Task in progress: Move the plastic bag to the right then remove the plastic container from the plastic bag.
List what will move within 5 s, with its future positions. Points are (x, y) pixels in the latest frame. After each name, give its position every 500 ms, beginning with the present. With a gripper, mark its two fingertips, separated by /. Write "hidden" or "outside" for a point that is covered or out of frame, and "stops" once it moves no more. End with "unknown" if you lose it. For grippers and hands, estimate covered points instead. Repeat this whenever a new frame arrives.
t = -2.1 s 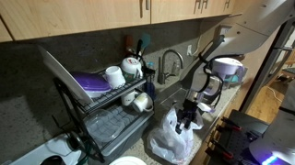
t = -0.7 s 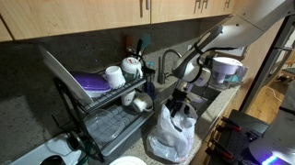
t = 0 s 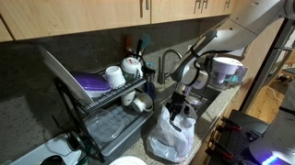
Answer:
white plastic bag: (171, 136) (171, 137) (170, 137) (170, 137) (170, 134) (170, 130) (172, 130) (173, 131) (170, 134) stops
black plastic container with clear lid: (177, 131) (177, 131) (177, 132) (176, 132) (176, 129) (176, 127) (177, 121) (180, 114) (179, 103) (180, 94) (188, 93)
gripper: (172, 120)/(166, 121) (173, 125)/(166, 125) (176, 132)/(171, 132) (176, 134)/(174, 134) (172, 127)/(171, 127) (175, 120)/(174, 120) (181, 119)/(180, 120) (182, 106)/(181, 107) (180, 91)/(179, 92) (182, 85)/(180, 86) (192, 78)/(191, 79)

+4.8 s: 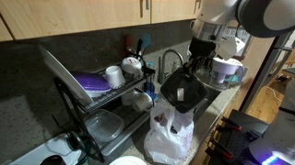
black plastic container with clear lid: (183, 90) (195, 97) (202, 119) (205, 142) (205, 159) hidden hidden hidden hidden hidden hidden
gripper: (188, 79)/(186, 80) (198, 83)/(197, 84) (202, 103)/(201, 103) (202, 126)/(202, 126) (200, 147)/(201, 148) outside outside outside outside outside outside

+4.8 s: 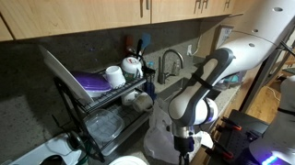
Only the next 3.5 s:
white plastic bag: (169, 134) (169, 134) (169, 134) (168, 131) (167, 128) (168, 129) stops
gripper: outside outside outside outside (170, 163)/outside (164, 150)/(161, 160) (173, 138)/(167, 149) (183, 131)/(176, 142)

